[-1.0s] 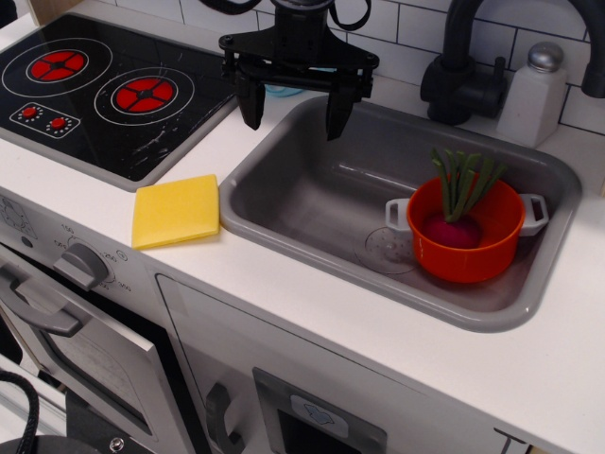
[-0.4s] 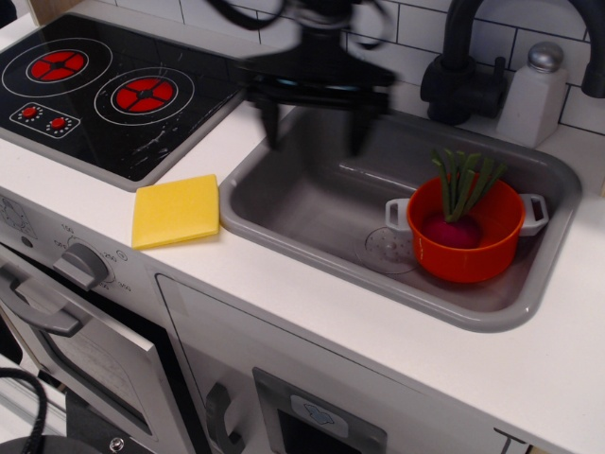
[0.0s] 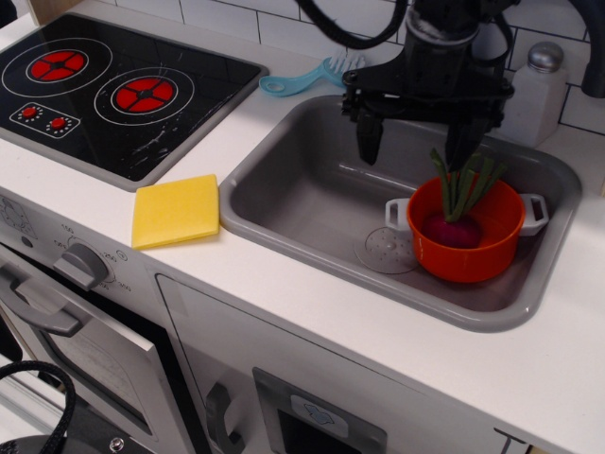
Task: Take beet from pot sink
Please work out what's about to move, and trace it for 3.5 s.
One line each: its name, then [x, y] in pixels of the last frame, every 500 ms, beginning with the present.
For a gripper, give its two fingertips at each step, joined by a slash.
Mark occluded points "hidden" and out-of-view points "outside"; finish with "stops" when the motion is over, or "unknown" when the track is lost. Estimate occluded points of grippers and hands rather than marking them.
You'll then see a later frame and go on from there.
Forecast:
purple beet with green stalks: [459, 206] [459, 206] [458, 209] [468, 202] [480, 173] [381, 155] [308, 167] [312, 198]
black robot gripper: [369, 164]/[454, 170] [413, 164]/[492, 166] [444, 173]/[483, 173] [460, 162]/[485, 161] [473, 126]/[491, 123] [372, 106]/[389, 103] [297, 124]/[313, 122] [282, 153]/[301, 151]

